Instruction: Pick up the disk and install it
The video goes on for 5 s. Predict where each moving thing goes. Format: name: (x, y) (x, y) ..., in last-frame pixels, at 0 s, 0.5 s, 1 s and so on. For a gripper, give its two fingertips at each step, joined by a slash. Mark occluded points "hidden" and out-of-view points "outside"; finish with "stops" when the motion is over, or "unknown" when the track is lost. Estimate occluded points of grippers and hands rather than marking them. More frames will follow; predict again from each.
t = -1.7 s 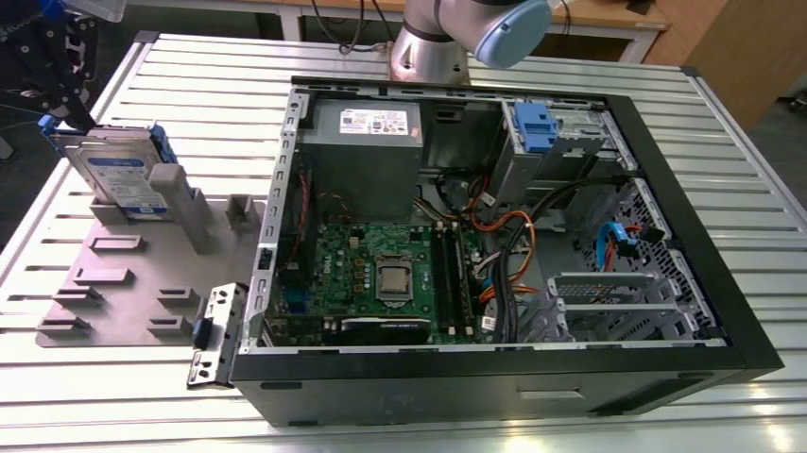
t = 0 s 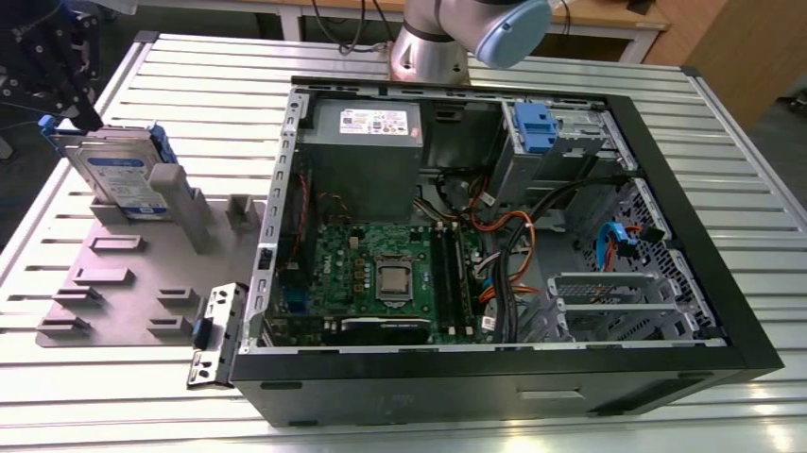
gripper: (98, 132)/(98, 133) (106, 132)/(105, 133) (107, 132)/(107, 133) (107, 132)/(107, 133) (108, 132)/(107, 133) (113, 126)/(101, 140) (117, 120)/(96, 144) (118, 118)/(94, 146) (117, 118)/(95, 147) (118, 117)/(99, 146) (119, 120)/(102, 149)

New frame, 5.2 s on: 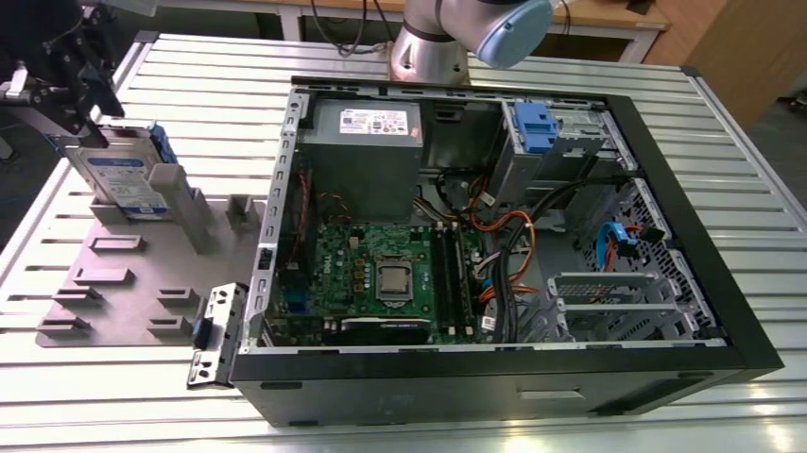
gripper: (119, 121)/(104, 151) (120, 124)/(107, 154) (121, 129)/(110, 158) (123, 133)/(113, 162) stops

